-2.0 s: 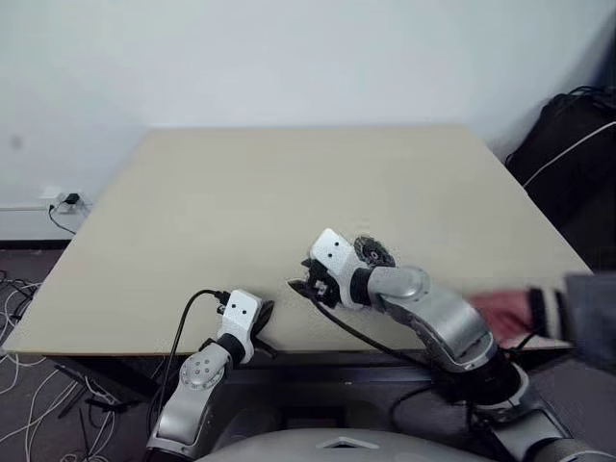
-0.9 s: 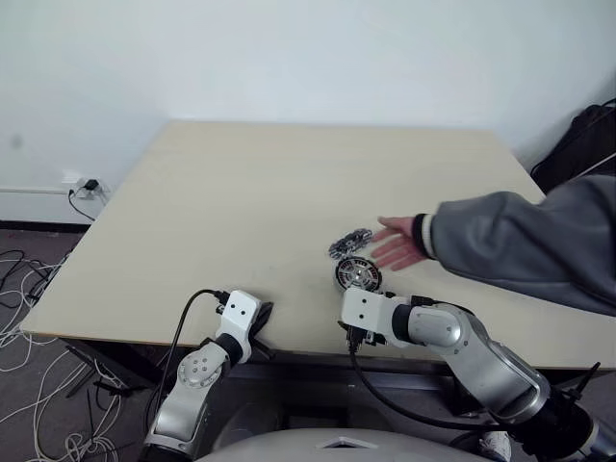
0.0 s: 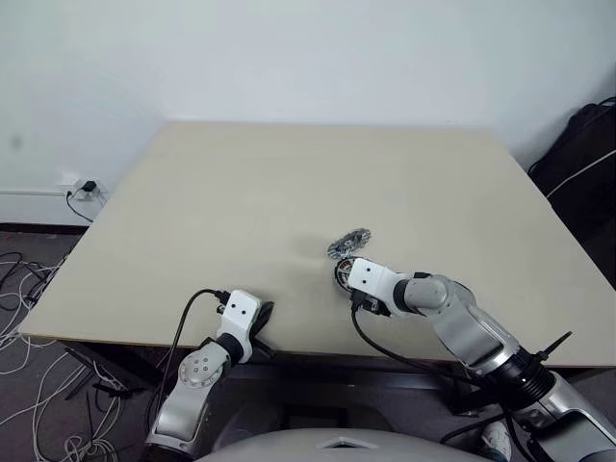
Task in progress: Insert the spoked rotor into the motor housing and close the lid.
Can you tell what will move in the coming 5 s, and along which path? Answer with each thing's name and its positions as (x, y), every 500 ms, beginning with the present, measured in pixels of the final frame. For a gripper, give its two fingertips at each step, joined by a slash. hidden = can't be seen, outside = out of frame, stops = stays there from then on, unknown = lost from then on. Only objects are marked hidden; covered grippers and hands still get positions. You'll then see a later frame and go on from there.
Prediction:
gray motor housing with hinged lid: (354, 265) (353, 265) (353, 269) (361, 267) (374, 266) (383, 259) (376, 260) (360, 267) (344, 272) (351, 273) (358, 273)
spoked rotor: (356, 274) (356, 274) (355, 275) (357, 276) (365, 277) (370, 265) (370, 262) hidden hidden hidden (350, 281)
right gripper: (351, 297)/(360, 278) (350, 299)/(359, 278) (366, 325)/(388, 269) (353, 310)/(363, 268) (346, 295)/(351, 266) (346, 269)/(357, 255) (330, 262)/(346, 255) (299, 268)/(321, 264) (254, 257)/(278, 254) (308, 289)/(319, 271) (361, 321)/(360, 289)

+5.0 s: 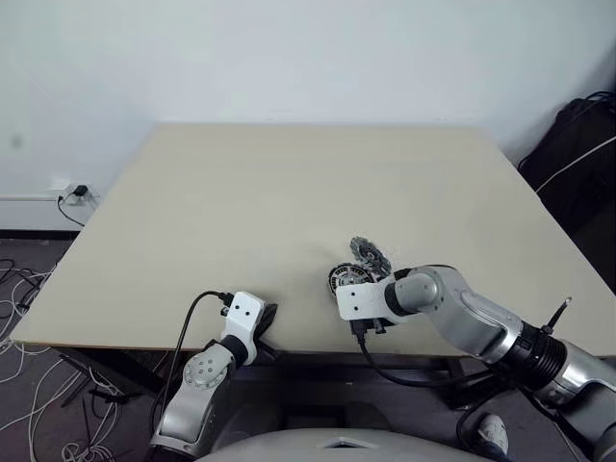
gray motor housing with hinged lid: (358, 273) (359, 276) (361, 280) (362, 285) (347, 287) (338, 288) (337, 288) (336, 288) (333, 289) (329, 289) (328, 291)
spoked rotor: (350, 281) (351, 283) (351, 286) (351, 290) (338, 291) (329, 292) stops
right gripper: (361, 321)/(360, 289) (370, 326)/(368, 285) (377, 333)/(375, 282) (384, 340)/(382, 279) (339, 327)/(339, 287) (313, 312)/(319, 289) (352, 305)/(358, 279) (391, 298)/(398, 269) (369, 290)/(364, 272) (354, 291)/(348, 278) (325, 295)/(321, 280)

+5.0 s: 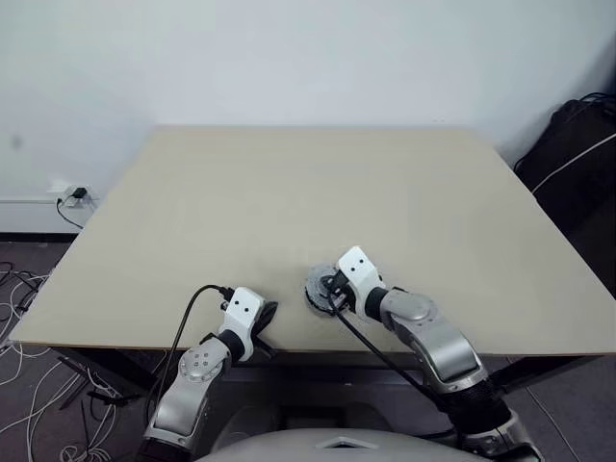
left gripper: (277, 302)/(274, 354) (275, 302)/(272, 355) (275, 302)/(272, 355) (274, 302)/(272, 355) (273, 302)/(271, 355) (272, 302)/(270, 355) (272, 301)/(270, 354) (272, 302)/(271, 355) (275, 299)/(274, 352) (293, 281)/(289, 331) (311, 271)/(305, 314)
right gripper: (325, 295)/(321, 280) (324, 298)/(320, 284) (327, 289)/(336, 276) (324, 291)/(339, 272) (319, 293)/(336, 272) (315, 295)/(332, 272) stops

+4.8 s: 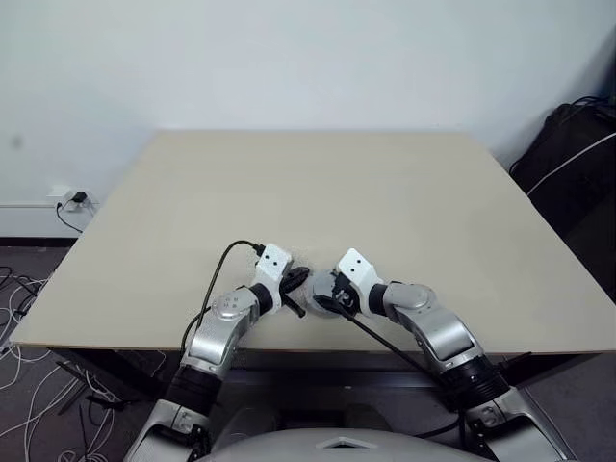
left gripper: (309, 269)/(303, 315) (314, 274)/(307, 314) (318, 277)/(310, 313) (322, 279)/(314, 314) (327, 281)/(318, 317) (328, 282)/(319, 317) (328, 282)/(319, 318) (326, 281)/(317, 318) (321, 281)/(313, 318) stops
right gripper: (313, 297)/(330, 273) (313, 297)/(330, 273) (313, 297)/(331, 273) (319, 301)/(339, 276) (335, 311)/(356, 287) (340, 297)/(352, 295) (340, 292)/(348, 300) (337, 292)/(345, 303) (331, 291)/(341, 304) (325, 292)/(338, 308) (323, 297)/(335, 313)

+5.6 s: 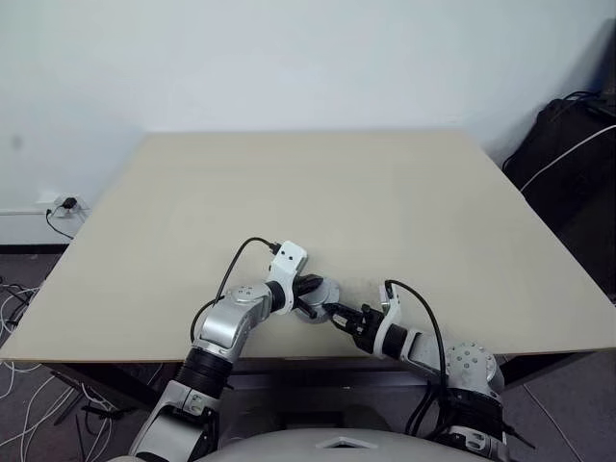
gray motor housing with hinged lid: (317, 299) (319, 298) (321, 297) (317, 291) (311, 280) (308, 270) (305, 271) (287, 294) (285, 295) (286, 297) (268, 274)
left gripper: (322, 279)/(315, 316) (323, 279)/(317, 316) (314, 276)/(311, 315) (279, 269)/(283, 308) (270, 285)/(267, 317) (274, 285)/(269, 309) (284, 283)/(280, 304) (287, 280)/(282, 304) (285, 280)/(280, 304) (286, 284)/(282, 306) (269, 262)/(266, 283)
right gripper: (322, 306)/(332, 319) (325, 302)/(334, 316) (327, 298)/(335, 313) (328, 291)/(336, 306) (324, 281)/(331, 296) (321, 271)/(329, 287) (319, 272)/(326, 286) (303, 293)/(313, 307) (300, 294)/(311, 308) (305, 282)/(317, 296) (308, 302)/(332, 288)

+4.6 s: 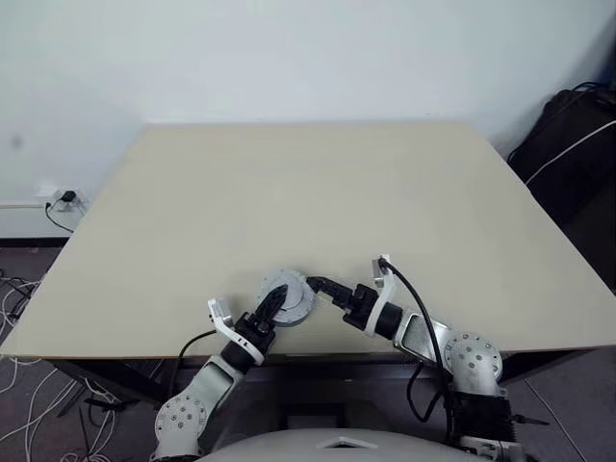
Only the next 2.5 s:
gray motor housing with hinged lid: (287, 297) (264, 269) (263, 244) (263, 241) (260, 248) (260, 252)
left gripper: (287, 285)/(282, 307) (265, 256)/(262, 277) (263, 232)/(261, 251) (264, 227)/(263, 248) (265, 229)/(262, 258) (269, 267)/(256, 303)
right gripper: (306, 279)/(319, 294) (308, 308)/(335, 287) (327, 282)/(363, 262) (333, 285)/(370, 270) (334, 286)/(370, 273) (338, 284)/(374, 275)

